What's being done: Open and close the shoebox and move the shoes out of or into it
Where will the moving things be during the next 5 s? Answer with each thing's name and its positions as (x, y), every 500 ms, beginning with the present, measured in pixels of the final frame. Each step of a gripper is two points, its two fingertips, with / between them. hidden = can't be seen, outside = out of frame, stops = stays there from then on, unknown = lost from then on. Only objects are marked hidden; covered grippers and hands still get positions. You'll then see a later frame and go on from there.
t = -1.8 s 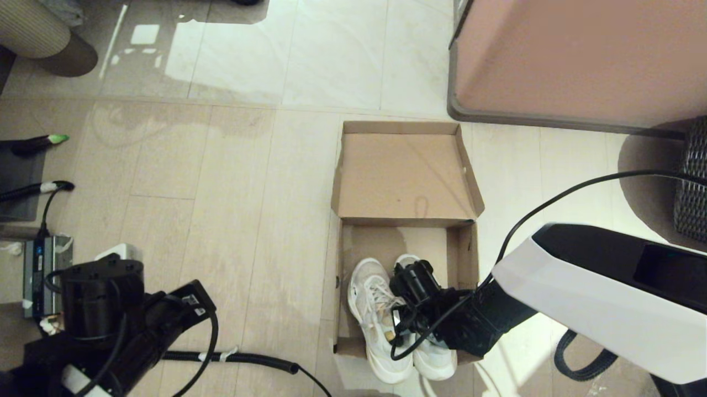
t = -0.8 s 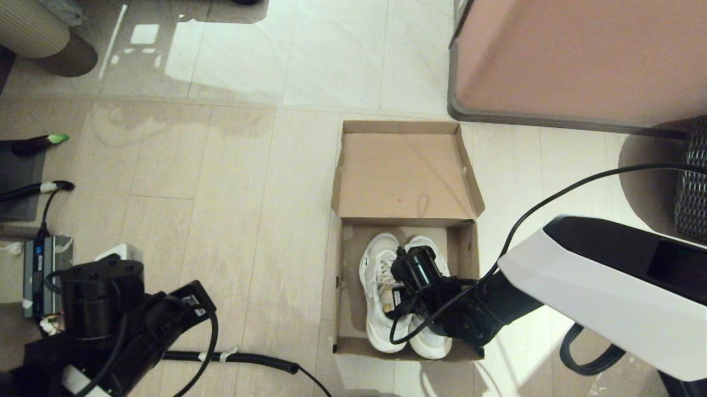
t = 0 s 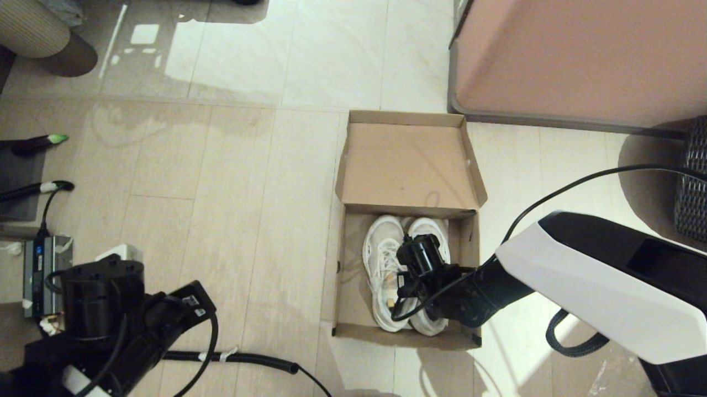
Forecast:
white sneaker: (387, 273) (396, 271) (416, 267) (449, 263) (443, 268) (433, 276) (423, 285) (416, 290) (409, 292) (389, 296) (372, 300)
white sneaker: (428, 277) (438, 274) (453, 274) (472, 278) (472, 278) (471, 278) (470, 278) (470, 278) (462, 280) (442, 284) (426, 290)
brown cardboard shoebox: (409, 229) (409, 229) (416, 232) (433, 237) (434, 238) (434, 238) (434, 238) (434, 238) (426, 240) (406, 244) (391, 249)
robot's left gripper: (191, 293)/(193, 292) (211, 272)/(213, 271) (263, 227)/(265, 226) (283, 232)/(285, 232) (283, 235)/(285, 234) (274, 237)/(275, 237) (279, 239)/(281, 238) (295, 226)/(296, 225) (294, 225)/(296, 225) (296, 228)/(297, 227) (290, 238)/(292, 237)
robot's right gripper: (407, 275)/(425, 274) (402, 268)/(437, 266) (473, 228)/(495, 231) (510, 221)/(512, 221) (492, 227)/(496, 228) (465, 231)/(499, 238) (519, 216)/(553, 226) (549, 232)/(551, 232) (509, 251)/(511, 252) (476, 265)/(478, 265) (476, 287)/(478, 287)

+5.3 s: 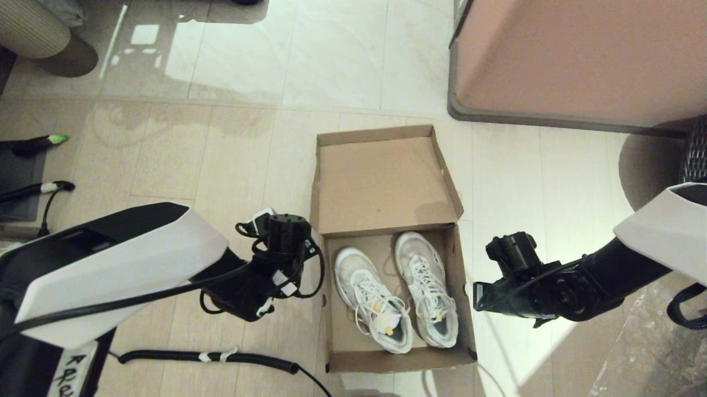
white sneaker: (372, 300) (372, 300) (363, 299) (363, 299) (363, 299) (363, 299) (363, 299) (366, 297) (376, 292) (386, 290) (387, 288)
white sneaker: (426, 290) (426, 290) (419, 291) (419, 291) (419, 291) (419, 291) (419, 291) (421, 289) (429, 282) (439, 280) (440, 279)
brown cardboard shoebox: (391, 249) (391, 249) (383, 250) (383, 250) (383, 250) (384, 250) (385, 250) (387, 246) (395, 230) (404, 215) (407, 205)
robot's left gripper: (293, 244)/(294, 243) (293, 239)/(294, 238) (293, 235)/(294, 234) (291, 216)/(292, 216) (289, 193)/(290, 193) (295, 187)/(296, 186) (308, 197)/(309, 197) (316, 200)/(317, 199) (326, 200)/(327, 199) (326, 188)/(327, 188) (326, 174)/(328, 173)
robot's right gripper: (483, 299)/(485, 299) (470, 311)/(471, 311) (457, 314)/(458, 314) (459, 287)/(461, 287) (488, 215)/(489, 215) (465, 201)/(466, 202) (449, 195)/(450, 196) (442, 194)/(442, 195) (442, 176)/(442, 177) (445, 172)/(445, 174) (453, 168)/(453, 170)

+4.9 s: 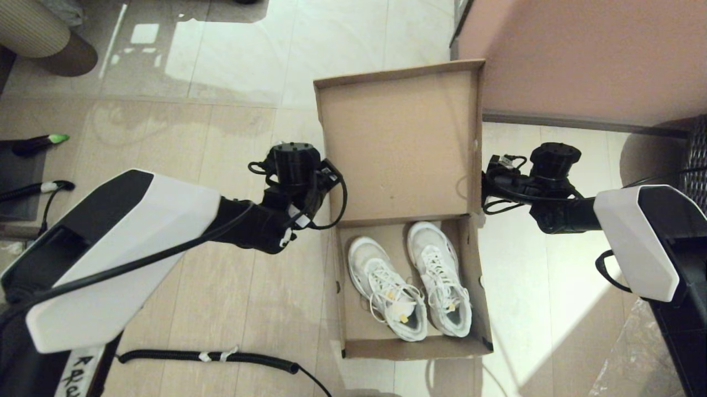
brown cardboard shoebox: (405, 205) (414, 203) (415, 203) (418, 207) (420, 224) (422, 240) (426, 271) (419, 286) stops
robot's left gripper: (326, 176)/(328, 175) (321, 166)/(323, 165) (317, 155)/(318, 154) (319, 159)/(320, 158) (320, 154)/(321, 153) (270, 143)/(272, 141) (275, 132)/(277, 130) (326, 160)/(327, 159) (313, 205)/(314, 204) (183, 289)/(185, 288) (61, 388)/(64, 387)
robot's right gripper: (452, 169)/(451, 171) (465, 160)/(465, 161) (484, 144)/(484, 145) (495, 132)/(495, 133) (496, 140)/(495, 142) (503, 156)/(502, 158) (512, 197)/(511, 199) (541, 232)/(541, 234) (568, 229)/(567, 231) (576, 267)/(574, 269) (595, 281)/(593, 283)

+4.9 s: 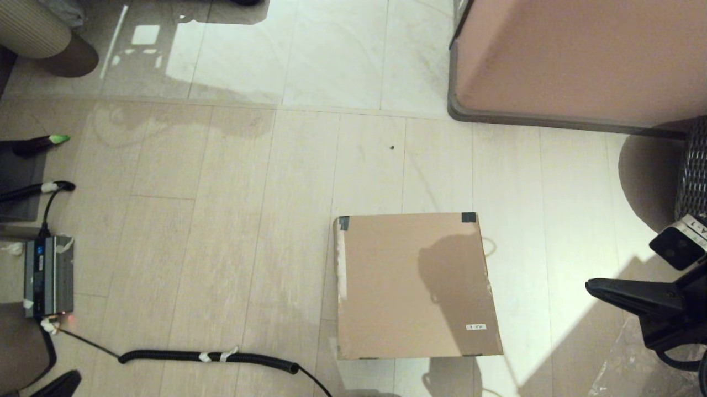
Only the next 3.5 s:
robot's left gripper: (67, 375)/(70, 374) outside outside outside stops
robot's right gripper: (593, 282)/(591, 284) (599, 283)/(598, 284) (591, 279)/(590, 280) (586, 274)/(585, 275) (593, 264)/(592, 266) (626, 354)/(627, 355) outside outside

